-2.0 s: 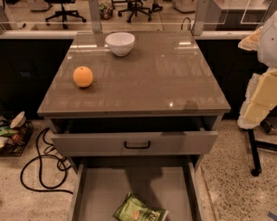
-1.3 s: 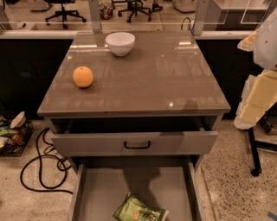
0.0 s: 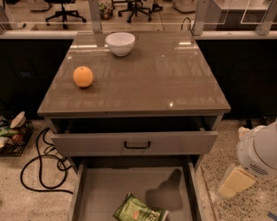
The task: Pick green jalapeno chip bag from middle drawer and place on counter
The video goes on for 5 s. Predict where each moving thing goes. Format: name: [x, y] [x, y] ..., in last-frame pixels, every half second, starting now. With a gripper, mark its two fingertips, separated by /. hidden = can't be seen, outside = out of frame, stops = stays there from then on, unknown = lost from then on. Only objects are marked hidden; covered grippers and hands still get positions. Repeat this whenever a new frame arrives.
robot gripper: [240, 129]/[221, 196] [236, 133]/[215, 198] [224, 148]/[198, 205] [210, 163]/[184, 215] [195, 176]/[171, 219] [185, 181]/[164, 219] [175, 186]/[157, 219] [164, 192]/[147, 219] [152, 193]/[137, 219] [144, 193]/[130, 219] [144, 187]/[126, 219]

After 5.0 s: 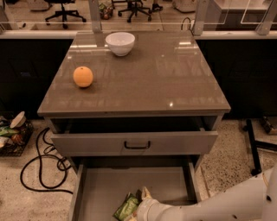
green jalapeno chip bag: [140, 212] [140, 212] [140, 211] [140, 207] [141, 205] [140, 202] [139, 200] [142, 193] [149, 184] [155, 176] [159, 169]
robot gripper: [144, 187]/[126, 219] [150, 184]/[129, 219] [151, 189]/[134, 219] [146, 194]/[136, 212] [142, 199]/[138, 207] [141, 198]/[138, 206] [140, 197]/[137, 205] [142, 190]/[139, 197] [148, 179]/[146, 186] [155, 168]/[152, 175] [159, 161]/[157, 168]

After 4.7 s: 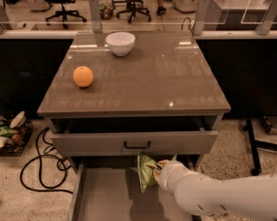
green jalapeno chip bag: [158, 173] [160, 167] [168, 166] [176, 165] [179, 158] [181, 153] [184, 142] [189, 124] [194, 101] [191, 81] [186, 75]
robot gripper: [157, 165]/[154, 172] [160, 159]/[158, 166] [168, 159]/[166, 166] [175, 159]/[173, 166] [178, 154]/[176, 160] [180, 149]/[177, 155] [183, 136]/[180, 144] [189, 118]/[185, 125] [194, 95]/[190, 104] [193, 75]/[189, 83] [188, 70]/[184, 78]

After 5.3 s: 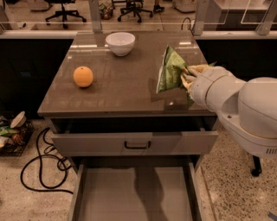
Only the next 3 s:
green jalapeno chip bag: [183, 73] [169, 60] [155, 47] [157, 33] [174, 19] [178, 22] [177, 23]
robot gripper: [185, 69]/[181, 76] [171, 55]/[168, 62] [156, 41]/[154, 47] [159, 27]/[156, 33] [176, 14]/[174, 19] [180, 16]/[178, 21] [179, 17]/[177, 22]

